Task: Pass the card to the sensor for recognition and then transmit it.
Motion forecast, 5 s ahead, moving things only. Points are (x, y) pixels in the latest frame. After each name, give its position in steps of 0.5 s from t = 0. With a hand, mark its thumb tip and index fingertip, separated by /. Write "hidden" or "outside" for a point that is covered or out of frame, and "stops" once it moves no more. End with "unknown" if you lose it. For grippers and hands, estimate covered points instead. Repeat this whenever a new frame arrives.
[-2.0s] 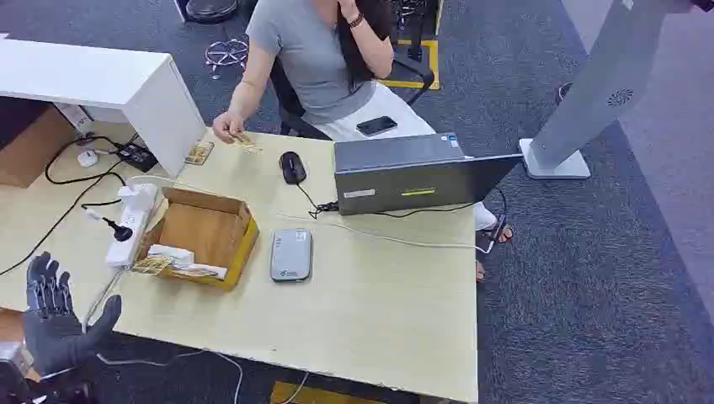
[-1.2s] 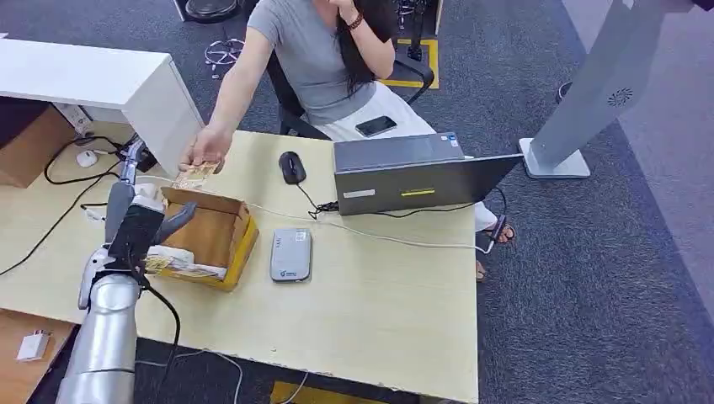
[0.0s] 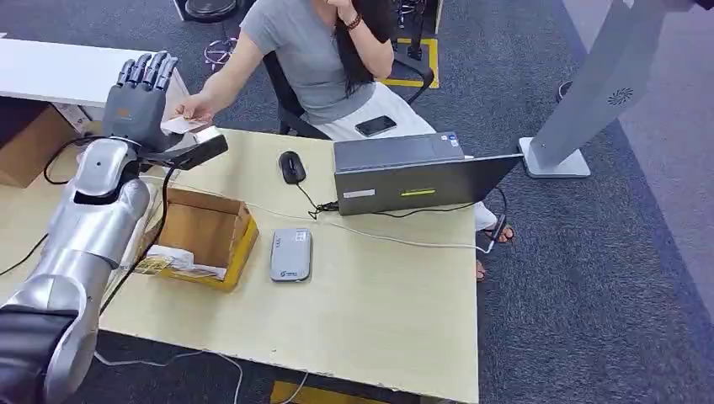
gold patterned card: (178, 124) (177, 124) (181, 113) (186, 104) (201, 113) (226, 138) (257, 172) (288, 205) (296, 217) (305, 229) (299, 222)
robot hand: (182, 135) (180, 133) (178, 116) (184, 108) (199, 118) (225, 143) (257, 177) (290, 211) (298, 222) (306, 232) (299, 228)
human hand on the left: (185, 117)/(175, 117) (181, 117)/(172, 117) (175, 109)/(169, 112) (196, 119)/(189, 124) (232, 148)/(223, 153) (248, 161)/(238, 167) stops

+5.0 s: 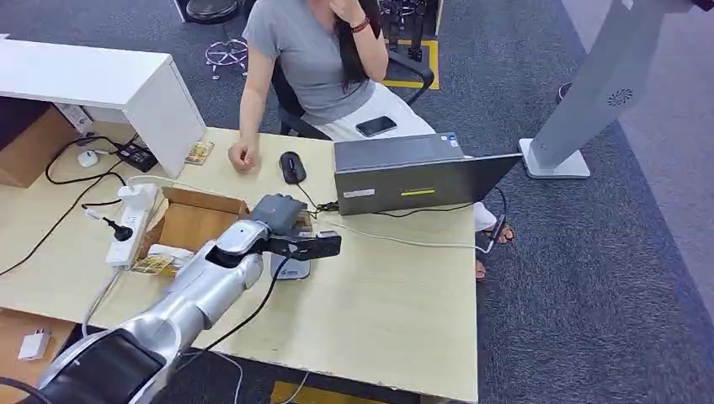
gold patterned card: (299, 222) (288, 185) (269, 139) (250, 93) (255, 119) (255, 138) (253, 164) stops
robot hand: (299, 228) (289, 192) (269, 146) (249, 100) (250, 123) (252, 131) (252, 256) (230, 295) (202, 312) (188, 306) (188, 299)
human hand on the left: (248, 162)/(240, 169) (250, 155)/(243, 162) (252, 131)/(244, 138) (253, 106)/(245, 115) (250, 117)/(239, 122) (245, 132)/(236, 135) (237, 145)/(230, 150) (239, 148)/(231, 153) stops
human hand on the right: (334, 2)/(337, 0) outside outside outside outside outside (321, 3)/(316, 1) stops

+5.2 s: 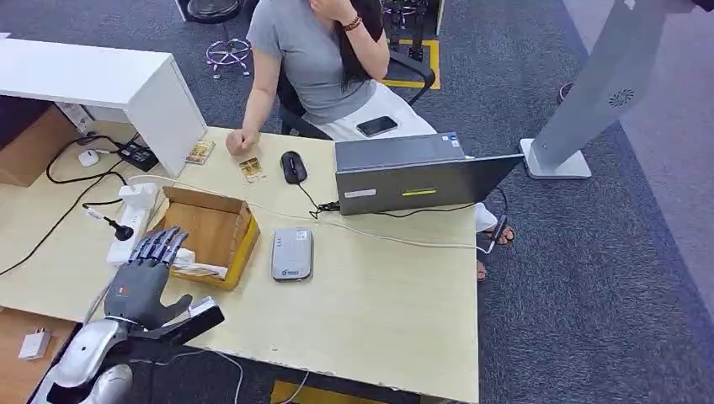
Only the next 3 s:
gold patterned card: hidden hidden hidden (191, 275) (193, 274) (200, 257) (221, 203)
robot hand: (189, 297) (192, 296) (193, 292) (186, 275) (187, 273) (191, 256) (211, 201)
human hand on the left: (243, 147)/(235, 153) (243, 147)/(235, 154) (243, 147)/(235, 154) (246, 146)/(238, 151) (249, 148)/(241, 154) (246, 153)/(241, 161) (230, 164)/(234, 179)
human hand on the right: (317, 4)/(311, 1) (333, 6)/(333, 1) (355, 2)/(364, 0) (389, 133)/(396, 141) stops

